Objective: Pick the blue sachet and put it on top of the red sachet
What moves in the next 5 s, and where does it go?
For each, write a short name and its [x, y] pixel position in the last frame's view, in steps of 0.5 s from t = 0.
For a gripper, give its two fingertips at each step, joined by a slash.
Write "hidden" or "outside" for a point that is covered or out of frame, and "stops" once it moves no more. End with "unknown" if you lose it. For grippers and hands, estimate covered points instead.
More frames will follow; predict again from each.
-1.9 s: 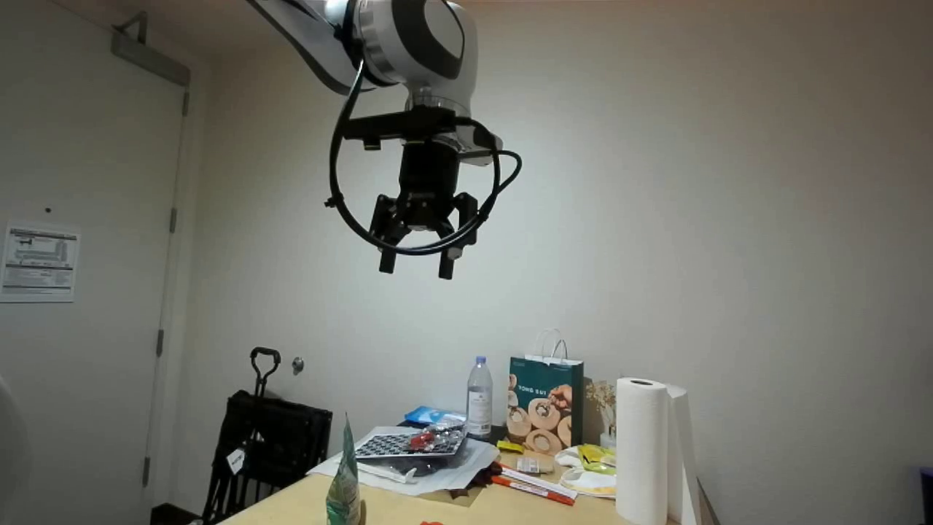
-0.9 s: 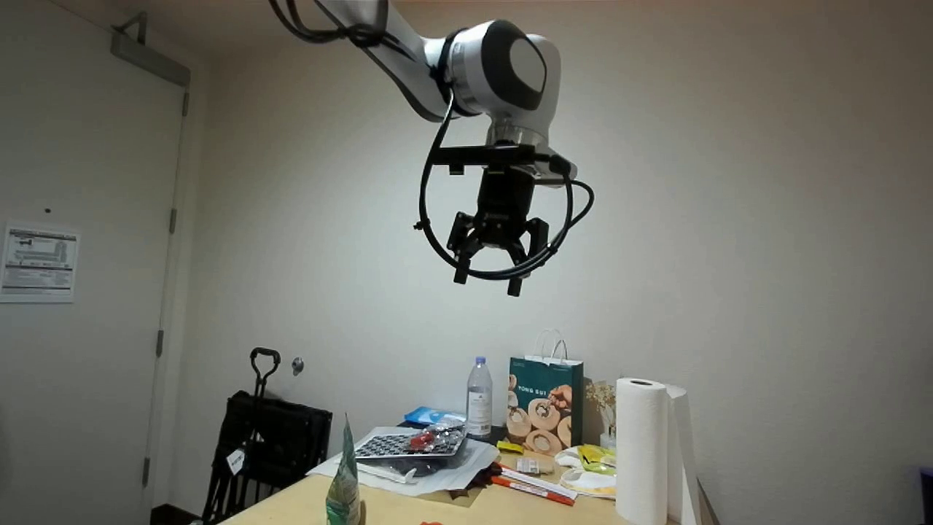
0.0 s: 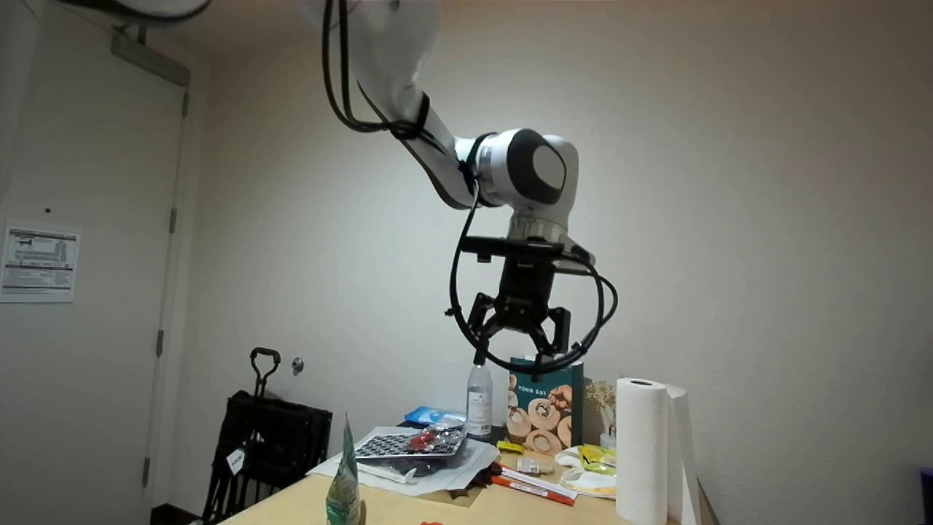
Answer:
gripper: [535, 382]/[482, 366] [542, 400]/[488, 384] [548, 452]/[493, 434] outside/[503, 507] outside/[509, 520] outside outside outside outside outside outside

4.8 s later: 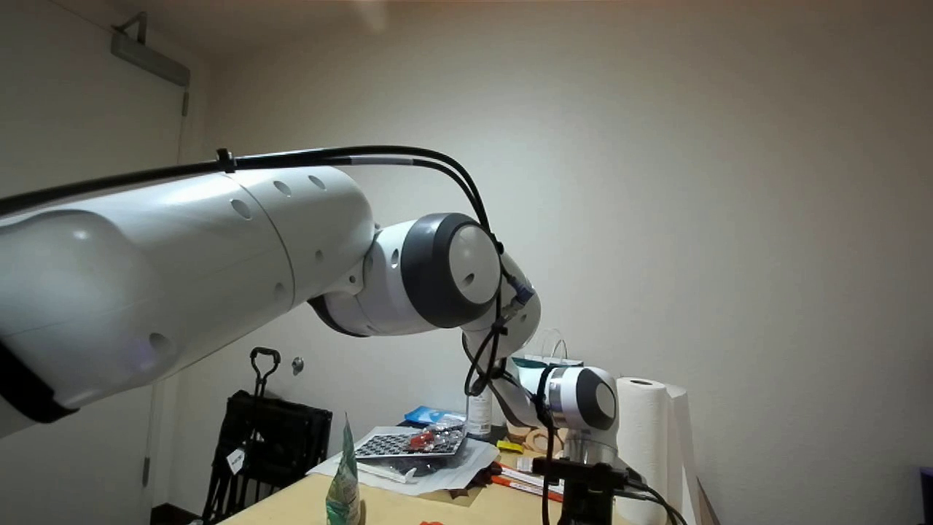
gripper: outside outside outside outside outside outside outside outside outside [545, 514]/[542, 514] [536, 515]/[534, 514]

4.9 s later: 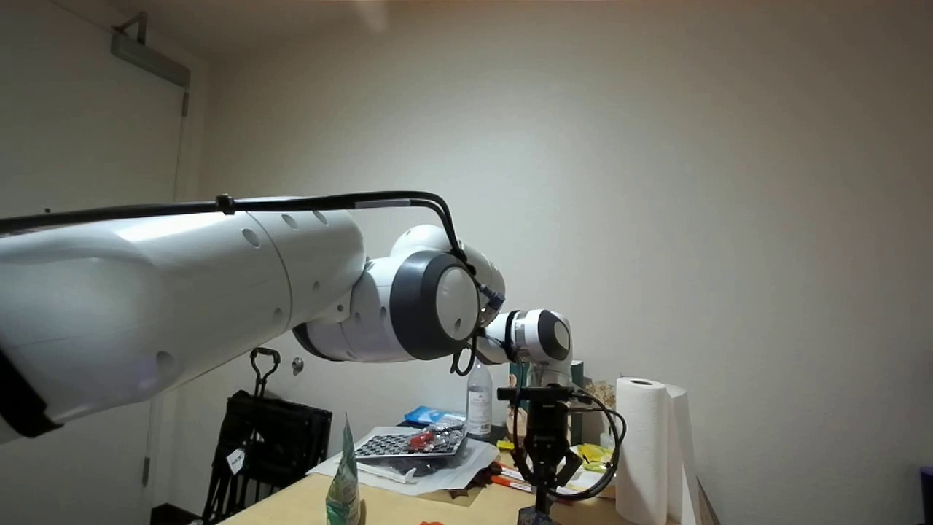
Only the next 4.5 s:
blue sachet: [535, 519] [483, 522] [476, 519] [473, 515] [461, 513] [431, 512] [424, 521] stops
gripper: [545, 514]/[543, 514] [496, 523]/[494, 522] outside [484, 508]/[482, 508] [472, 507]/[471, 507] [438, 503]/[436, 503] [430, 521]/[428, 520] outside [461, 518]/[432, 507] [468, 494]/[437, 481]

